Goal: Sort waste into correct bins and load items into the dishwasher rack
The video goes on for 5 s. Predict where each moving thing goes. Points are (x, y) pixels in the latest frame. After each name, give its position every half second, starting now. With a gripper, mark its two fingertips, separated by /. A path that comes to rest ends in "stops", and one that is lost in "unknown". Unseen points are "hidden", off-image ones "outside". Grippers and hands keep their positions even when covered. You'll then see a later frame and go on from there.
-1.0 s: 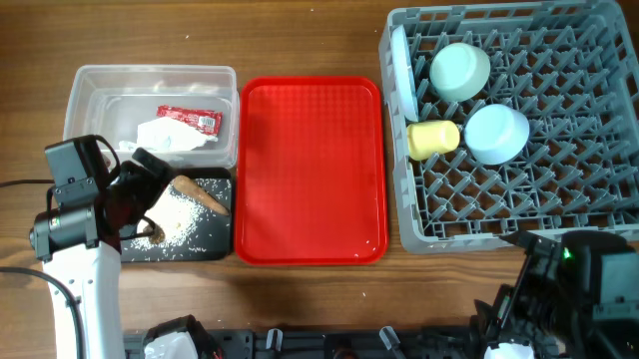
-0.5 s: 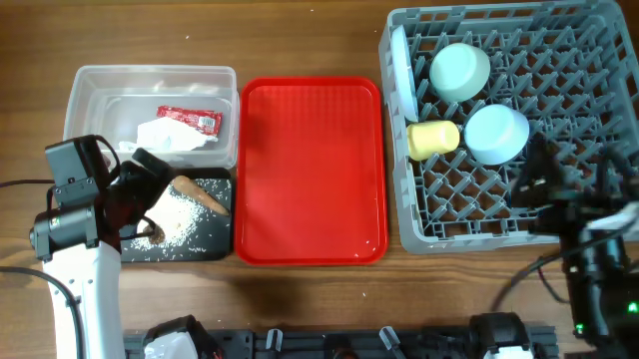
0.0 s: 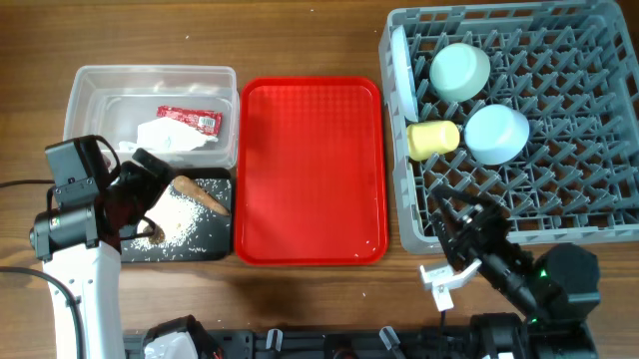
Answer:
robot's left gripper: (137, 209)/(167, 166) (137, 209)/(166, 166) (137, 209)/(167, 166) (137, 209)/(167, 166) (137, 209)/(166, 166) (137, 209)/(167, 166) (137, 209)/(166, 166) (167, 196)/(208, 166) (182, 214)/(221, 205) (194, 189)/(234, 190) (176, 185)/(231, 196)
robot's right gripper: (434, 214)/(435, 189) (423, 243)/(412, 225) (412, 224)/(458, 198) (449, 192)/(506, 169) (456, 179)/(509, 175) (449, 186)/(505, 179) stops

